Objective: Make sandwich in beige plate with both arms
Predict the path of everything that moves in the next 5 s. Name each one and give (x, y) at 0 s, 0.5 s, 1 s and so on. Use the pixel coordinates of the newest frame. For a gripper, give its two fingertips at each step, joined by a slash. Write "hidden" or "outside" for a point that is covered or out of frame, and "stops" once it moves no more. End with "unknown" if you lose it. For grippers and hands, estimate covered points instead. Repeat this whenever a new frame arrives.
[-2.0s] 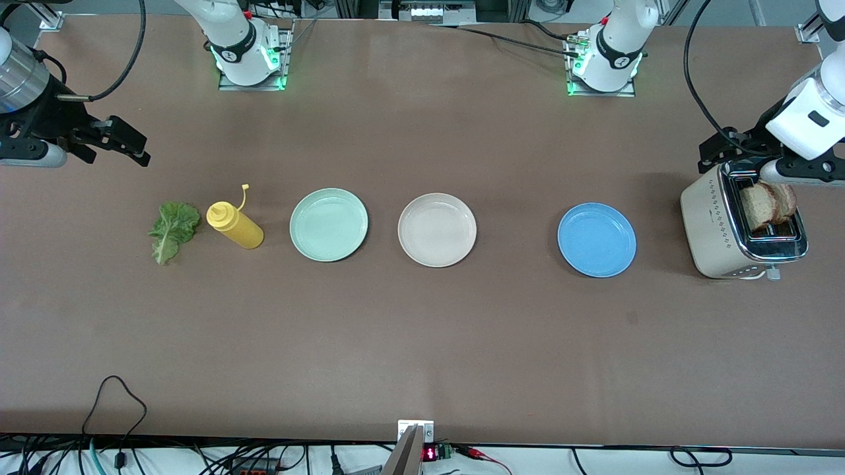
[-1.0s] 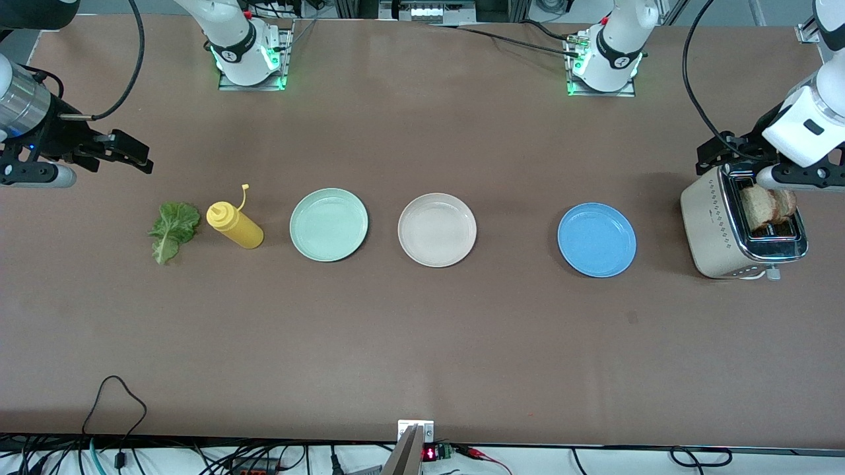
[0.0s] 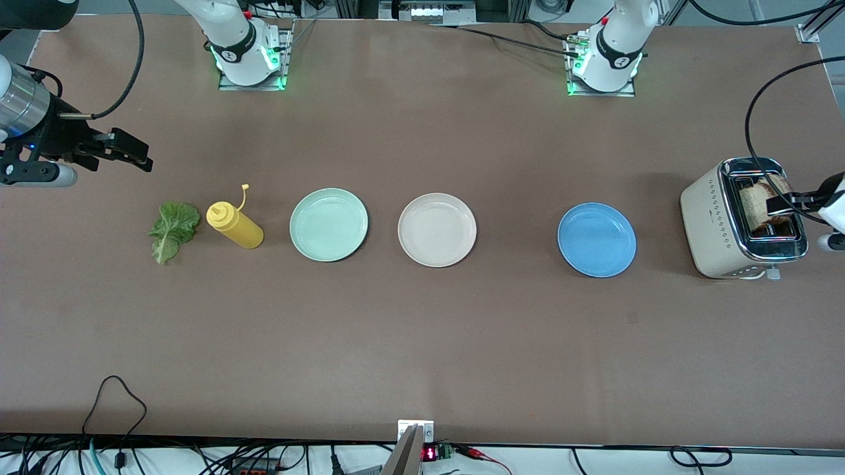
bread slice: (754, 208) (754, 208) (754, 208) (754, 208) (756, 208) (720, 220) (683, 232) (547, 242) (481, 244) (457, 231) (447, 222)
robot's left gripper: (770, 211)/(822, 210) (756, 216)/(791, 218) (749, 217)/(779, 219) (752, 207)/(761, 208) (762, 207)/(766, 207) (788, 210)/(793, 211) (702, 223)/(707, 224) (548, 233)/(551, 234) (489, 244)/(491, 244) (466, 229)/(467, 230) (458, 217)/(459, 218)
robot's right gripper: (98, 167)/(148, 167) (96, 167)/(145, 168) (96, 167)/(145, 167) (95, 167)/(145, 167) (95, 167)/(145, 167) (95, 167)/(145, 167) (95, 167)/(145, 167) (95, 167)/(145, 167) (97, 178)/(145, 162) (114, 205)/(143, 172) (142, 215)/(161, 176)

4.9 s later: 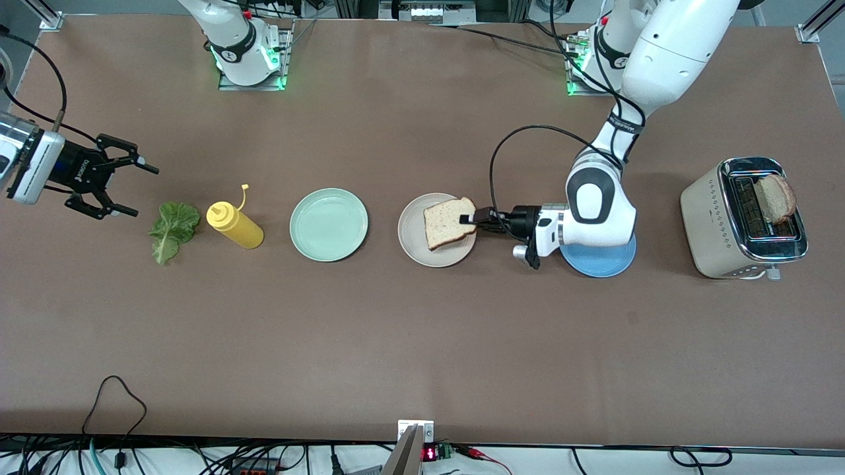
yellow squeeze bottle: (236, 226) (236, 226) (236, 226) (236, 226) (237, 227) (240, 238) (254, 252) (283, 255) (305, 245) (333, 221) (359, 211)
robot's left gripper: (459, 219)/(460, 220) (442, 213)/(444, 214) (447, 214)/(459, 224) (491, 205)/(516, 224) (598, 207)/(630, 228) (681, 194)/(727, 214) (722, 190)/(775, 195) stops
robot's right gripper: (139, 213)/(159, 175) (173, 232)/(187, 195) (205, 236)/(217, 202) (230, 241)/(239, 208) (247, 239)/(252, 215) (256, 250)/(260, 233) (269, 266)/(272, 250) (297, 270)/(299, 254) (313, 263)/(314, 248) (331, 241)/(332, 227) (358, 230)/(358, 218)

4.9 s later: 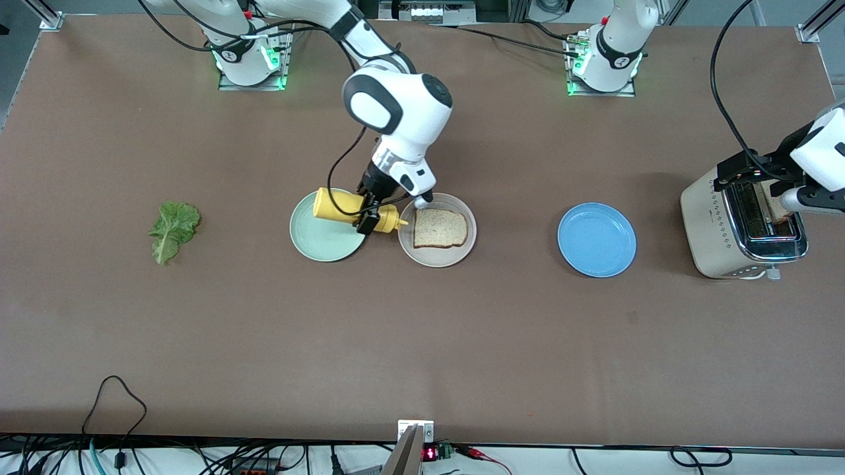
yellow squeeze bottle: (357, 211) (366, 210) (348, 222) (321, 234) (277, 243) (247, 246) (242, 242) (242, 237) stops
robot's right gripper: (353, 231)/(353, 219) (362, 229)/(362, 218) (362, 234)/(362, 223) (322, 253)/(325, 238) (283, 258)/(287, 240) (258, 261)/(259, 244) (255, 247)/(257, 231) (258, 243)/(260, 228) (257, 241)/(259, 224) (237, 250)/(243, 215) (208, 242)/(212, 207)

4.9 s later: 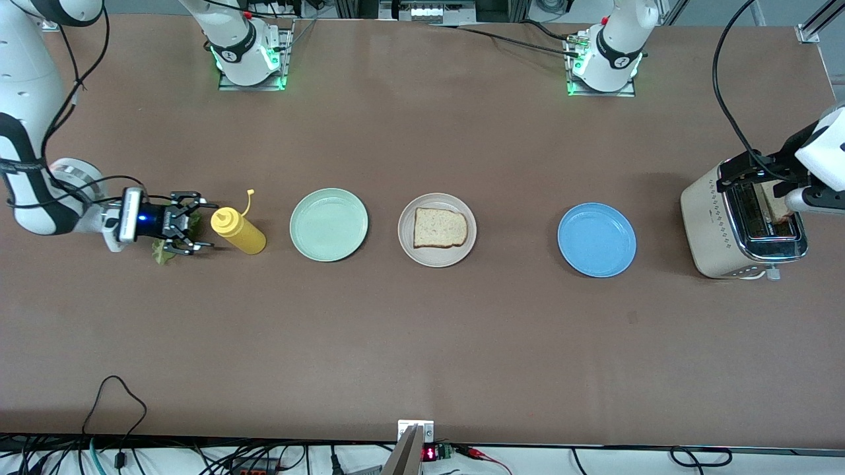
green lettuce leaf: (173, 230) (173, 230) (173, 230) (173, 230) (173, 230) (174, 229) (172, 229) (166, 228) (214, 219) (262, 210) (339, 212)
robot's right gripper: (214, 243)/(218, 208) (155, 247)/(164, 211) (116, 250)/(141, 224) (118, 249)/(152, 238) (134, 254)/(168, 249) (144, 255)/(170, 252) (157, 254)/(159, 254) (132, 255)/(134, 254) (138, 242)/(139, 240) (247, 224)/(248, 222) (378, 206)/(379, 203)

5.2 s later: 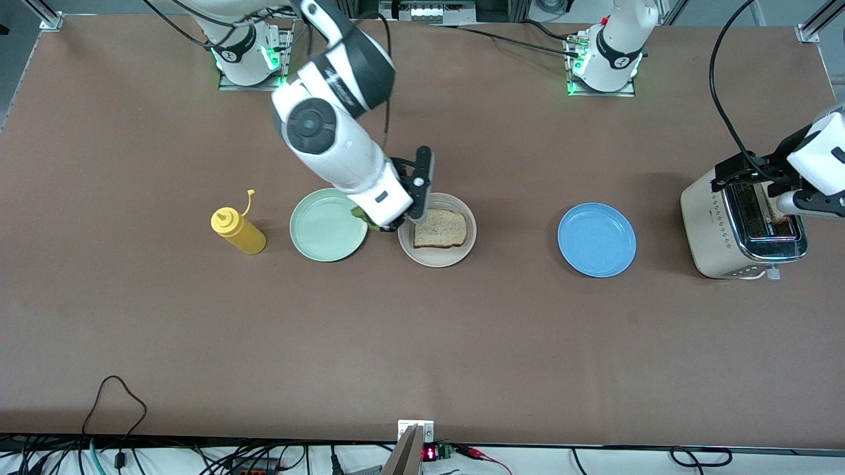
bread slice: (772, 202) (772, 202) (772, 202) (772, 202) (772, 202) (772, 202) (772, 202) (772, 202) (773, 201) (775, 201) (798, 186)
green lettuce leaf: (383, 218) (418, 232) (429, 233) (437, 234) stops
robot's left gripper: (715, 186)/(767, 192) (714, 185)/(765, 190) (713, 185)/(765, 190) (713, 185)/(764, 190) (715, 186)/(766, 191) (728, 192)/(777, 194) (747, 201)/(795, 199) (776, 211)/(818, 208) (780, 207)/(796, 206) (788, 206)/(794, 206) (821, 187)/(828, 187)
robot's right gripper: (407, 214)/(408, 212) (435, 233)/(435, 230) (451, 236)/(452, 230) (409, 244)/(426, 215) (341, 257)/(377, 229) (220, 279)/(262, 261) (121, 273)/(170, 262) (71, 228)/(122, 223) (69, 203)/(122, 199) (61, 196)/(114, 193) (61, 187)/(114, 183)

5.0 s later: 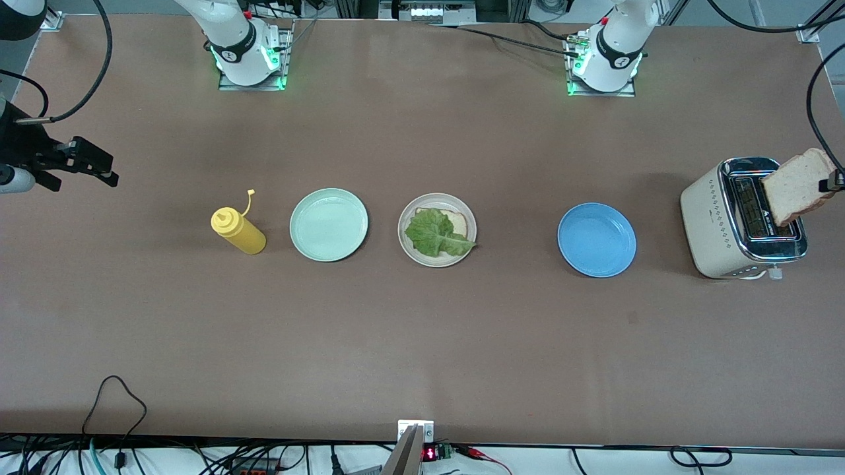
bread slice: (799, 186) (675, 201) (551, 216) (495, 222) (453, 226) (439, 227) stops
robot's left gripper: (821, 187)/(827, 187) (688, 205)/(694, 208) (563, 222)/(566, 224) (479, 241)/(480, 242) (457, 231)/(459, 232) (458, 233)/(461, 237) (497, 231)/(513, 250) (592, 227)/(618, 252) (695, 196)/(732, 224) (711, 190)/(764, 203) (719, 172)/(770, 181)

